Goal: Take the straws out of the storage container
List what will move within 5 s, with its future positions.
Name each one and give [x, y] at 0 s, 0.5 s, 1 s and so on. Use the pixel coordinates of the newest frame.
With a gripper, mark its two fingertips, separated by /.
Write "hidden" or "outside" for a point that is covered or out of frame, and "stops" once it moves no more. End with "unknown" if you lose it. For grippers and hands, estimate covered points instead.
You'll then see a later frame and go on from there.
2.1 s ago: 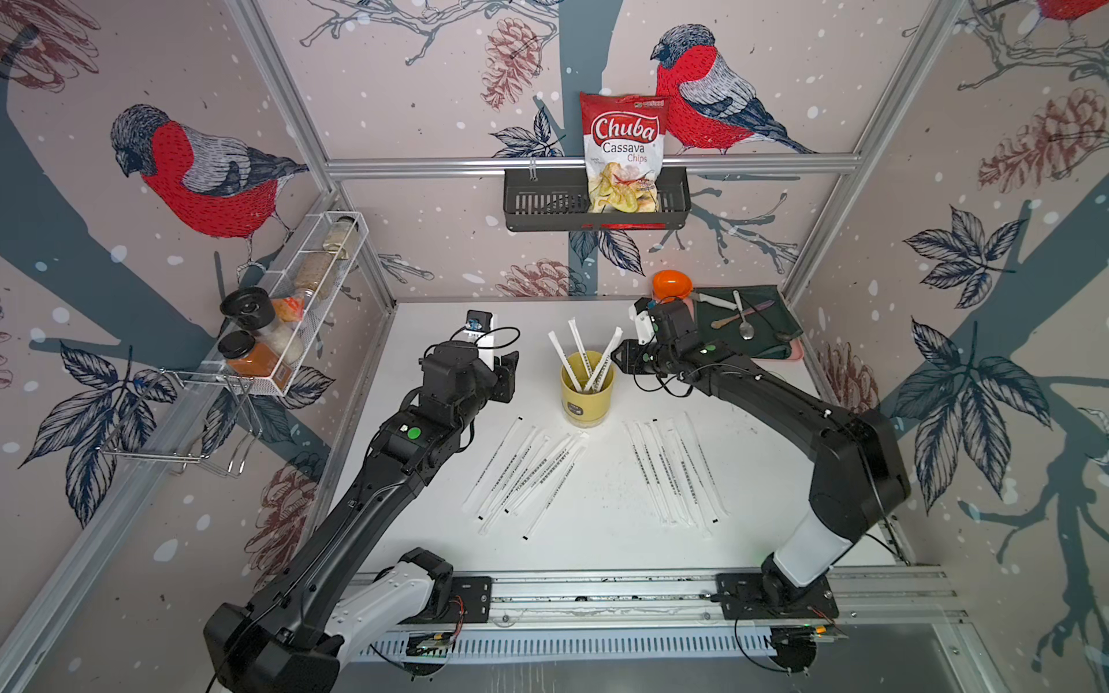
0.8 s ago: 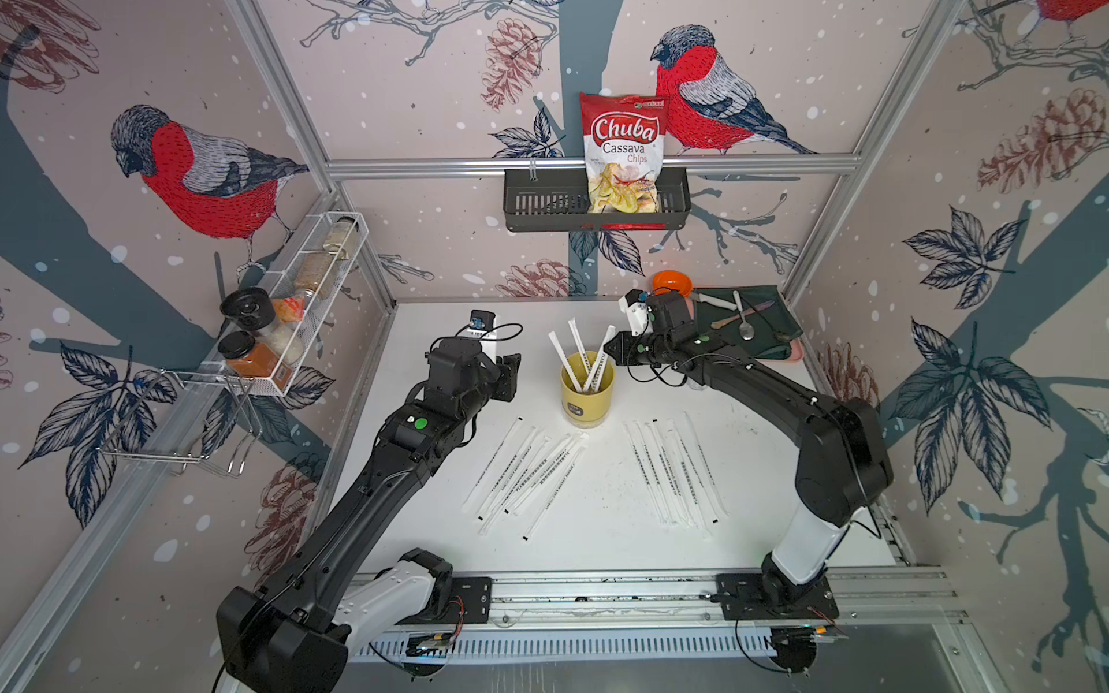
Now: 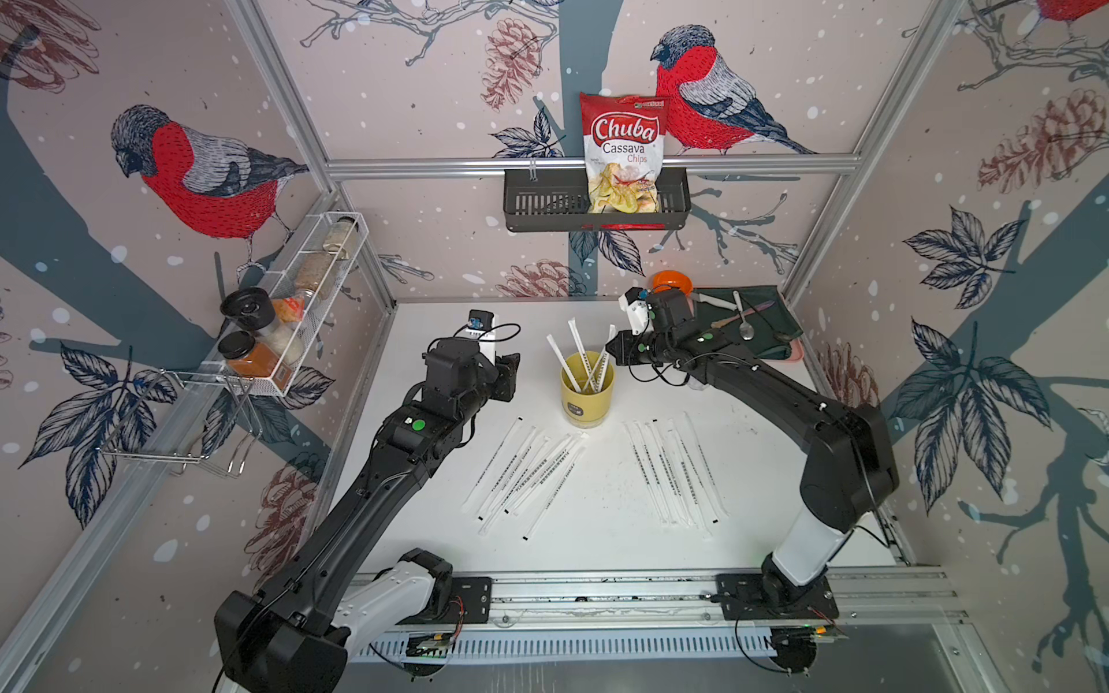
white paper-wrapped straw: [605, 360] [605, 360] [612, 360] [649, 359] [686, 359] [694, 449] [670, 450] stops
robot's left gripper: [495, 353]/[517, 356] [495, 353]/[517, 356] [495, 353]/[517, 356] [494, 352]/[516, 356] [491, 351]/[514, 354] [495, 352]/[517, 356] [494, 352]/[517, 355] [502, 353]/[524, 356] [544, 351]/[561, 350] [556, 341]/[564, 341] [559, 333]/[560, 333]
robot's right gripper: [606, 348]/[608, 347] [606, 353]/[610, 353] [608, 356]/[609, 356] [620, 334]/[620, 333] [695, 327]/[695, 327] [702, 422]/[703, 422] [681, 445]/[681, 445] [677, 427]/[689, 427] [670, 393]/[680, 394] stops

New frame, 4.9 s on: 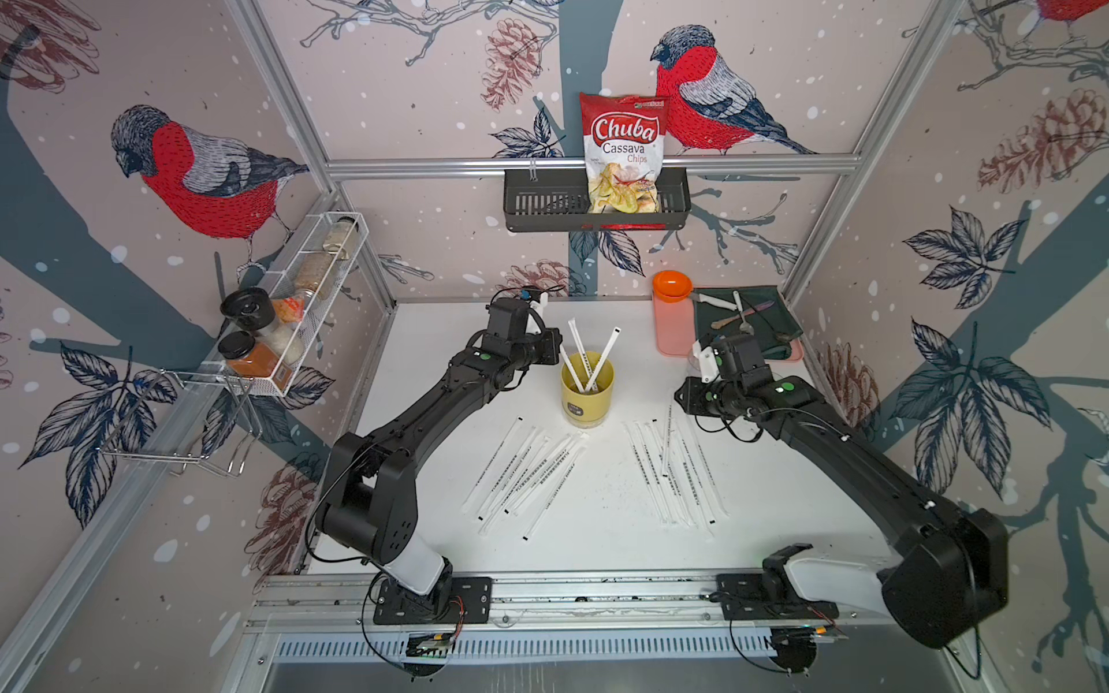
white paper-wrapped straw: [568, 364] [549, 348] [523, 381] [496, 413] [470, 445] stops
white paper-wrapped straw: [601, 362] [601, 362] [601, 362] [601, 362] [601, 362] [601, 362] [600, 363] [597, 361] [594, 355] [684, 326] [710, 461]
robot's left gripper: [560, 338]/[561, 338] [524, 301]/[525, 301] [485, 361]/[486, 361] [511, 409]/[516, 412] [505, 394]/[518, 400] [470, 352]/[490, 352] [465, 352]/[484, 352] [466, 351]/[485, 351] stops
robot's right gripper: [676, 396]/[685, 397] [677, 394]/[686, 394] [678, 396]/[687, 397] [682, 398]/[691, 398] [677, 397]/[686, 398] [619, 353]/[630, 354] [597, 344]/[608, 346] [603, 341]/[606, 341] [609, 322]/[610, 322] [700, 299]/[701, 299] [705, 413]/[706, 413]

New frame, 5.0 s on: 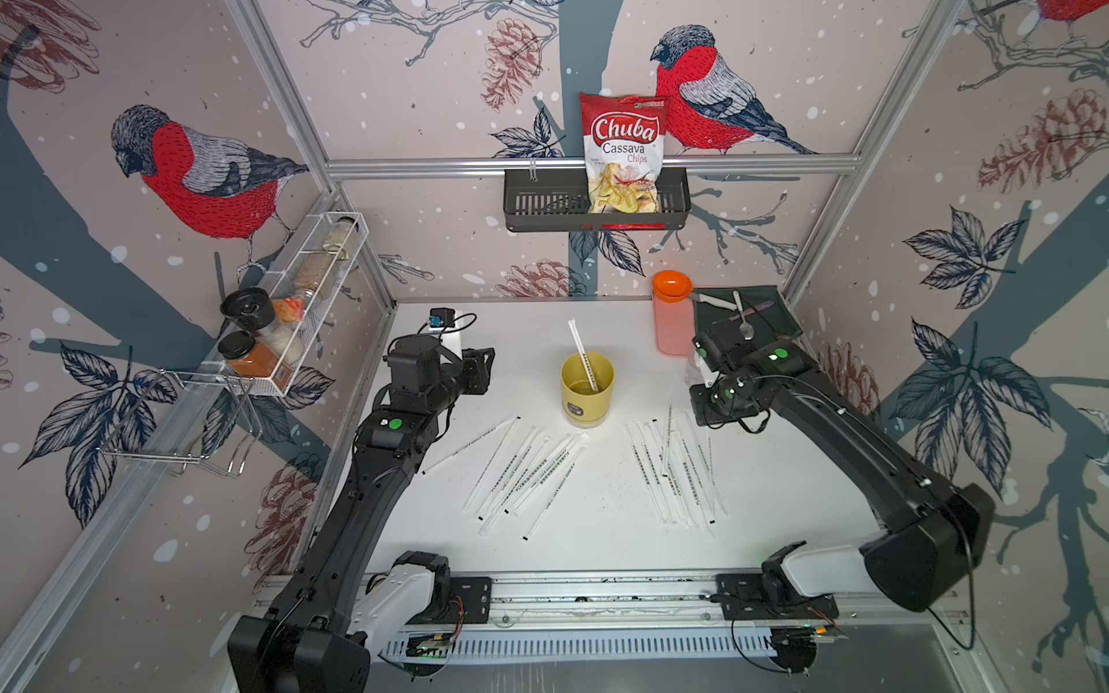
white paper-wrapped straw: [710, 461] [704, 479] [698, 497] stops
white paper-wrapped straw: [584, 357] [584, 357] [584, 357] [584, 357] [586, 360] [586, 360] [583, 358] [574, 335] [543, 380] [507, 443] [492, 468]
robot's left gripper: [475, 352]/[493, 351] [477, 352]/[495, 352] [497, 353]/[514, 352] [554, 334]/[568, 333] [571, 335]/[583, 335] [576, 331]/[584, 331] [581, 321]/[581, 321] [574, 286]/[575, 287] [496, 308]/[497, 308] [510, 400]/[511, 400] [513, 400]/[526, 405]
robot's right gripper: [705, 413]/[706, 413] [683, 434]/[693, 432] [690, 397]/[703, 396] [689, 392]/[701, 392] [689, 395]/[701, 394] [695, 398]/[706, 397] [698, 399]/[709, 397] [697, 397]/[708, 396] [691, 395]/[702, 394] stops

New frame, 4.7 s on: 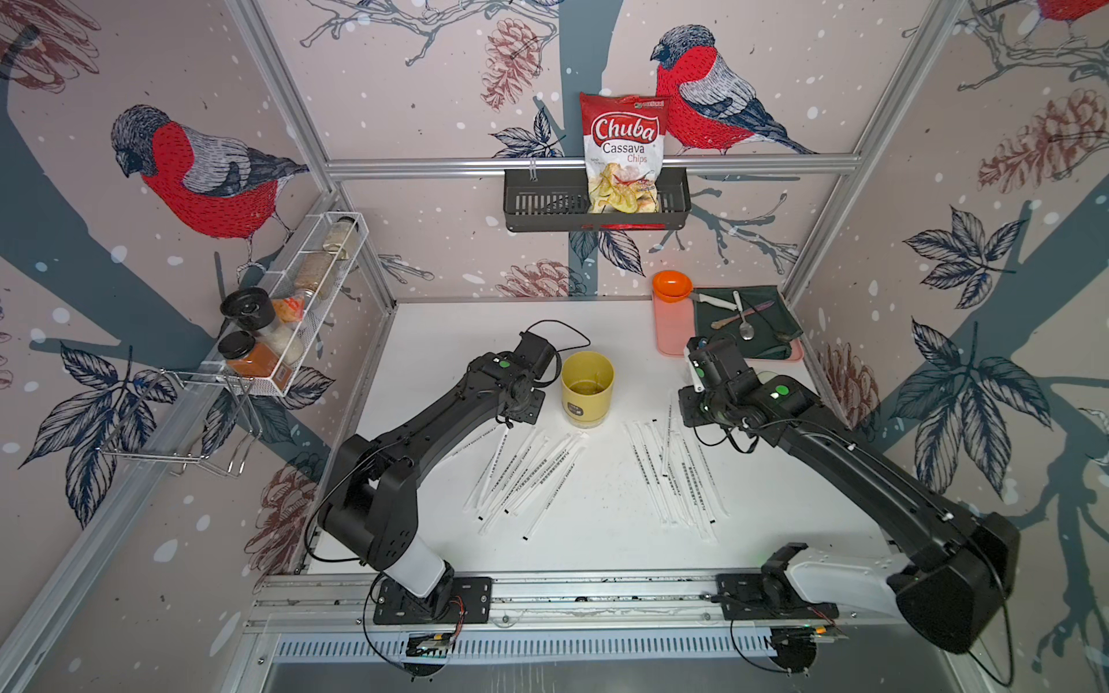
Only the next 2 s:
robot's left gripper: [515, 407]/[518, 408] [510, 391]/[523, 395] [439, 381]/[460, 376] [430, 400]/[448, 397] [429, 392]/[456, 388]
robot's right gripper: [684, 402]/[695, 400] [688, 398]/[700, 396] [760, 380]/[781, 390] [755, 395]/[779, 404] [749, 383]/[792, 398]

